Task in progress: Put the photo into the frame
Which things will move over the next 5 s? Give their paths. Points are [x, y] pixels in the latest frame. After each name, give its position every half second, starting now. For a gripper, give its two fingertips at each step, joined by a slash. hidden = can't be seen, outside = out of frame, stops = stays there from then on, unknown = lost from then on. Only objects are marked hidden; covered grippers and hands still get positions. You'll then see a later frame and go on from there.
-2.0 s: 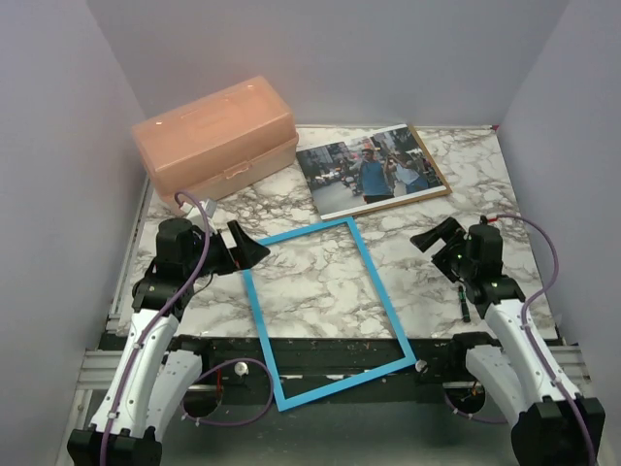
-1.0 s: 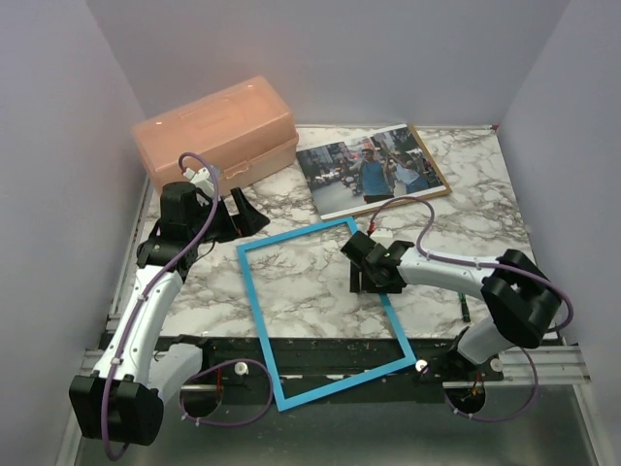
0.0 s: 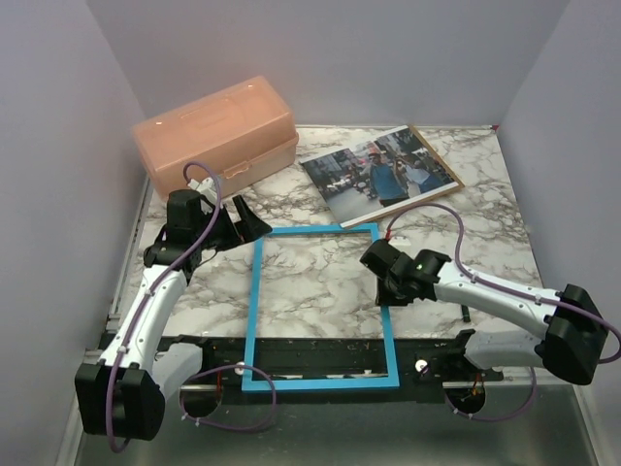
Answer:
blue and wood picture frame: [318, 302] [317, 290] [307, 284] [301, 285] [296, 287] [296, 287] [296, 287] [296, 287] [296, 285] [304, 262] [320, 249]
robot's left gripper: [245, 235]/[269, 226] [245, 234]/[269, 226] [231, 227]/[260, 224] [233, 231]/[262, 228] [243, 238]/[270, 234] [293, 269]/[321, 267] [334, 282]/[361, 281] [353, 289]/[370, 289] [357, 290]/[362, 290] [362, 271]/[367, 271] [370, 257]/[375, 257]
robot's right gripper: [380, 302]/[386, 302] [384, 295]/[390, 295] [370, 282]/[376, 282] [354, 278]/[360, 278] [350, 292]/[380, 293] [358, 284]/[390, 292] [386, 269]/[414, 282] [393, 276]/[422, 290] [386, 288]/[415, 301] [366, 288]/[389, 298] [349, 283]/[357, 285]

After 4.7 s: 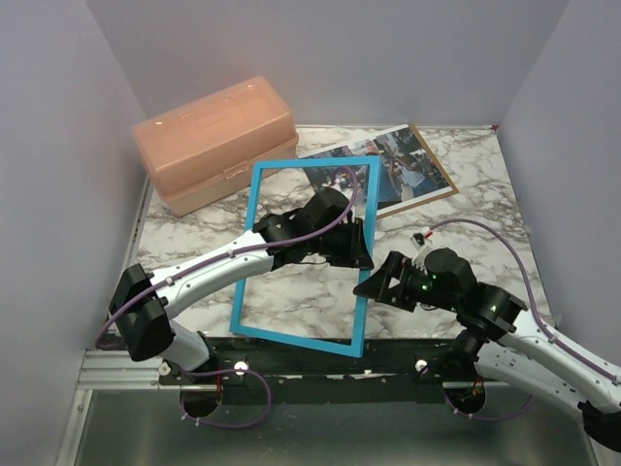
blue and wood picture frame: [308, 252] [326, 248] [345, 243] [364, 238] [369, 235] [375, 233] [378, 231] [371, 229] [361, 228] [336, 230] [326, 238]
robot's left gripper: [367, 265]/[372, 265] [369, 256]/[373, 256] [333, 249]/[359, 249] [313, 251]/[344, 253] [305, 250]/[337, 252] [300, 253]/[332, 255] [310, 250]/[340, 250] [312, 243]/[342, 242] [307, 235]/[333, 228] [318, 229]/[339, 221] [309, 238]/[325, 234]
robot's right gripper: [355, 289]/[375, 296] [348, 282]/[351, 283] [367, 271]/[373, 273] [385, 251]/[393, 253] [388, 241]/[398, 242] [393, 226]/[403, 227] [385, 227]/[395, 227] [367, 225]/[383, 224] [351, 223]/[373, 221] [345, 226]/[367, 223] [355, 230]/[377, 230]

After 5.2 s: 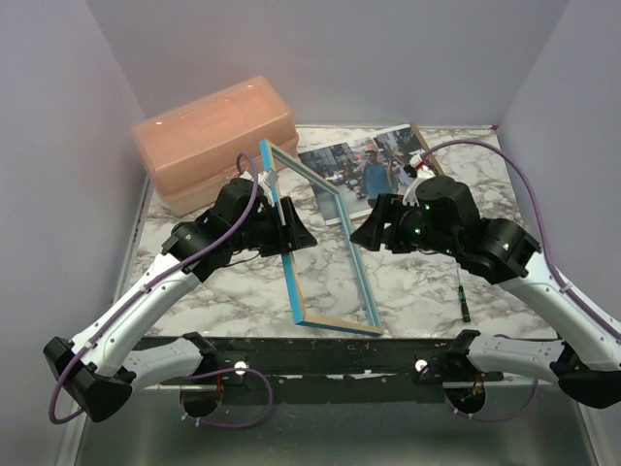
blue and wood picture frame: [321, 242] [326, 247] [334, 252] [336, 259] [334, 265] [335, 266] [334, 265] [334, 265] [334, 267] [333, 275] [331, 282]
robot's left gripper: [296, 245]/[315, 241] [288, 252]/[295, 250] [292, 250]/[298, 248] [306, 247]/[311, 245] [298, 253]/[303, 251] [290, 256]/[295, 254] [283, 260]/[288, 258] [263, 286]/[285, 278] [260, 288]/[279, 282] [272, 294]/[277, 293] [269, 302]/[273, 301]
robot's right gripper: [353, 236]/[376, 236] [350, 252]/[373, 253] [350, 256]/[373, 259] [348, 257]/[376, 261] [354, 269]/[383, 275] [385, 294]/[409, 302] [388, 299]/[393, 300] [395, 287]/[400, 288] [391, 284]/[396, 285] [392, 291]/[398, 292] [389, 297]/[397, 298]

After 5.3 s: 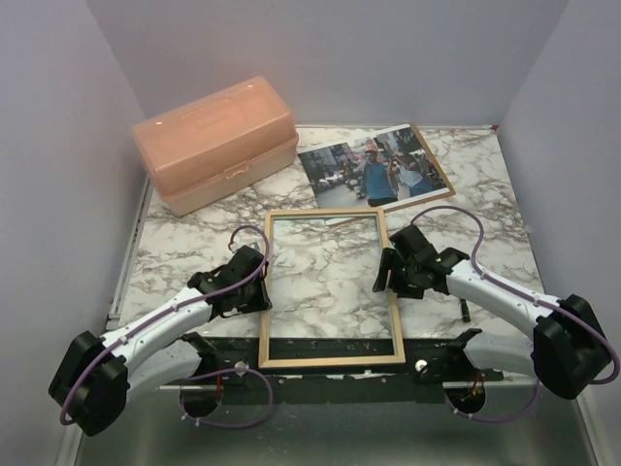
blue and wood picture frame: [328, 283] [328, 285] [336, 282] [343, 279] [346, 278] [346, 278] [346, 278] [346, 278] [346, 278] [345, 278] [341, 278]
robot's left gripper: [266, 306]/[270, 305] [266, 312]/[271, 311] [276, 304]/[280, 303] [282, 302]/[287, 302] [280, 301]/[306, 298] [277, 274]/[305, 269] [273, 255]/[297, 247] [274, 252]/[296, 244] [273, 257]/[295, 249] [274, 257]/[295, 249] [276, 258]/[289, 254]
robot's right gripper: [376, 287]/[399, 293] [374, 275]/[406, 284] [374, 271]/[405, 280] [373, 271]/[404, 281] [373, 270]/[404, 280] [372, 248]/[401, 260] [416, 199]/[436, 221] [420, 169]/[435, 190] [422, 167]/[438, 187] [415, 174]/[429, 192] [405, 180]/[413, 200]

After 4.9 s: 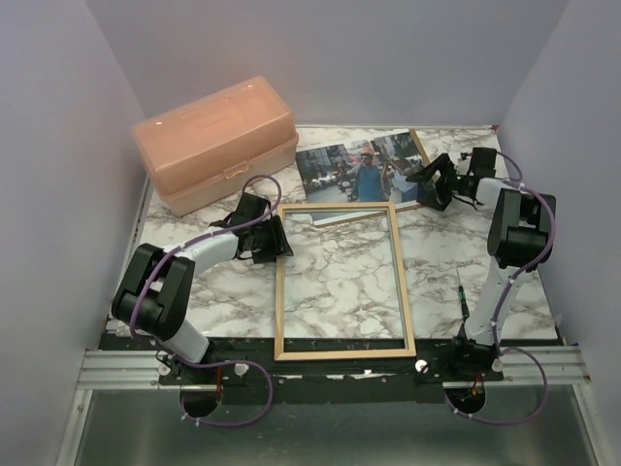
clear glazing sheet: [366, 176] [366, 176] [366, 176] [366, 176] [366, 176] [366, 176] [369, 186] [368, 233] [367, 250] stops
robot's left gripper: [277, 258]/[291, 252] [275, 259]/[281, 257] [271, 260]/[276, 259] [275, 267]/[280, 266] [276, 269]/[281, 268] [280, 269]/[284, 268] [285, 265]/[289, 264] [284, 264]/[290, 262] [275, 256]/[297, 245] [319, 263]/[335, 251] [342, 257]/[349, 247]
robot's right gripper: [407, 180]/[416, 200] [407, 169]/[416, 189] [406, 197]/[418, 217] [403, 193]/[412, 212] [404, 185]/[410, 199] [406, 191]/[406, 191] [416, 190]/[416, 190] [416, 242]/[417, 243] [414, 255]/[414, 255] stops

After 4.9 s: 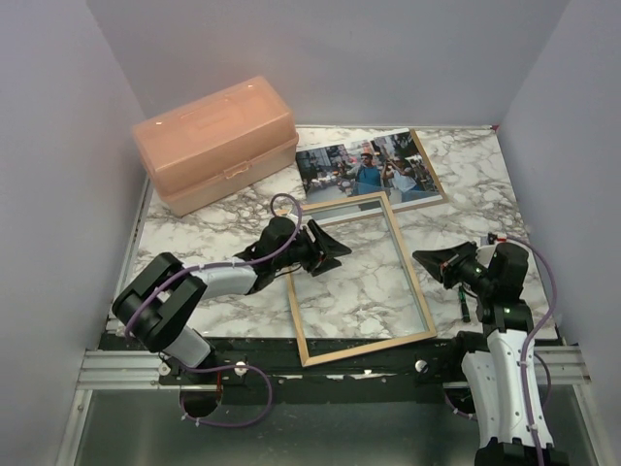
blue and wood picture frame: [349, 274] [349, 274] [349, 274] [349, 274] [349, 274] [348, 271] [346, 266] [356, 248] [349, 252] [337, 259] [333, 261]
clear glazing sheet: [369, 250] [369, 250] [361, 249] [340, 238] [323, 248] [306, 253] [290, 256] [289, 263] [284, 250] [281, 249] [279, 250]
robot's left gripper: [340, 260]/[349, 248] [344, 250]/[345, 248] [337, 246]/[337, 246] [317, 235]/[317, 235] [301, 247]/[302, 247] [283, 248]/[283, 248] [267, 255]/[267, 255] [270, 264]/[271, 264] [268, 254]/[269, 253] [264, 256]/[264, 256] [263, 257]/[263, 257]
robot's right gripper: [416, 253]/[416, 254] [415, 253]/[416, 262] [412, 259]/[420, 286] [413, 265]/[427, 290] [412, 263]/[428, 286] [404, 255]/[425, 274] [405, 266]/[411, 270] [412, 267]/[413, 268] [407, 269]/[409, 269] [393, 271]/[394, 271] [393, 265]/[395, 265]

